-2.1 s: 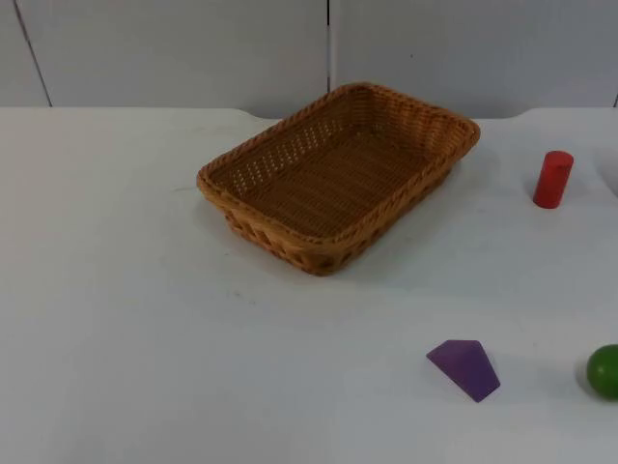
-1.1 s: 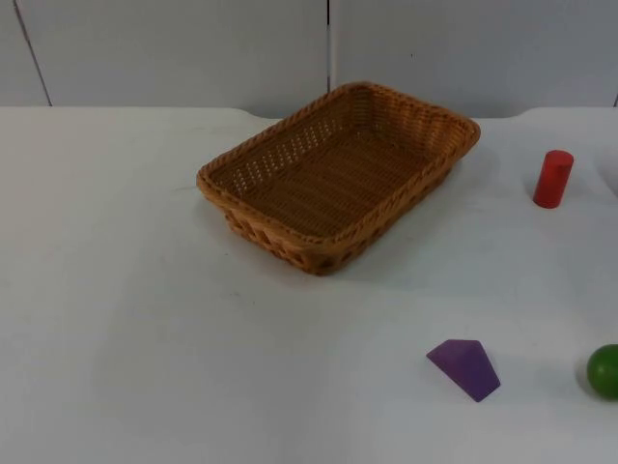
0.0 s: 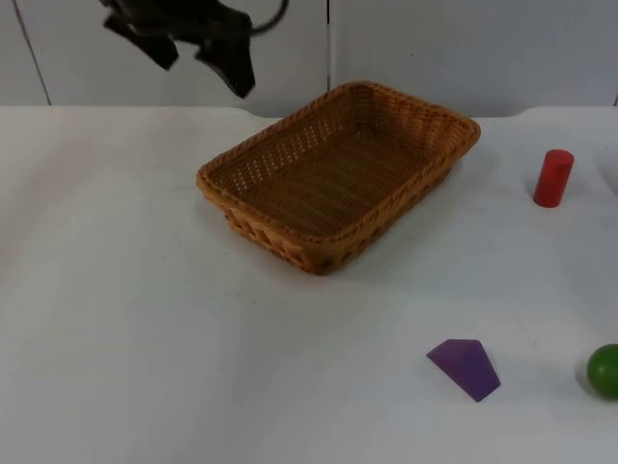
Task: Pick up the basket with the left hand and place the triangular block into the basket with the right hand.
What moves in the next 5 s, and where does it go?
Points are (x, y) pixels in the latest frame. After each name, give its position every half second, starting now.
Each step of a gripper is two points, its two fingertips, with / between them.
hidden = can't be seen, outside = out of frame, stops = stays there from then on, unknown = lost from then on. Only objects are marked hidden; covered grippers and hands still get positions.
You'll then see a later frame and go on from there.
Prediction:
brown wicker basket: (336, 177) (336, 177) (342, 177) (344, 150) (304, 63) (219, 147) (149, 224) (143, 262) (150, 261) (155, 267) (159, 272)
left gripper: (169, 68)/(244, 96) (223, 137)/(287, 160) (253, 161)/(293, 178) (261, 130)/(277, 137) (215, 26)/(232, 31) (102, 131)/(122, 129) (10, 227)/(33, 221) (6, 278)/(28, 275) (10, 276)/(34, 273) (14, 281)/(37, 277) (16, 284)/(40, 281)
right gripper: outside outside outside outside outside outside outside outside (585, 392)/(560, 359) (491, 391)/(452, 344) (467, 369)/(444, 336)

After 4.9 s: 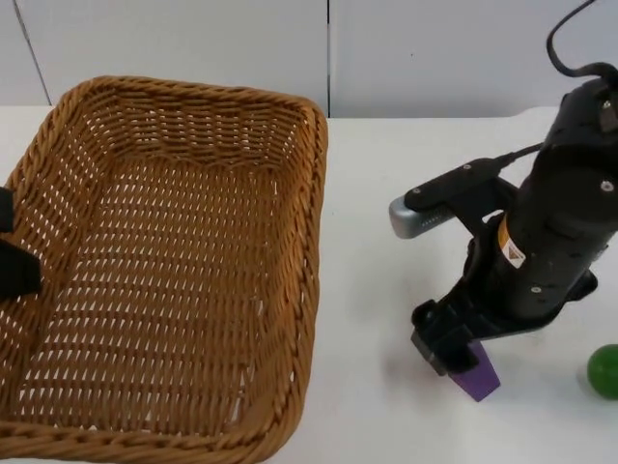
brown wicker basket: (159, 272) (159, 272) (160, 273) (160, 275) (162, 278) (163, 280) (183, 266) (214, 240) (259, 240) (268, 241) (266, 241)
purple triangular block: (465, 368) (474, 370) (424, 227) (373, 85) (303, 114) (227, 187) (215, 207) (244, 192) (284, 207) (290, 208) (290, 209)
left gripper: (16, 284)/(40, 281) (16, 284)/(40, 281) (16, 286)/(40, 283) (16, 288)/(40, 285) (17, 289)/(41, 287) (19, 291)/(42, 288) (52, 277)/(74, 274) (106, 252)/(127, 249) (172, 254)/(192, 251) (144, 255)/(207, 236) (81, 107)/(173, 83)
right gripper: (463, 370)/(439, 334) (482, 366)/(461, 347) (423, 224)/(408, 202) (365, 81)/(356, 58) outside outside outside outside outside outside outside

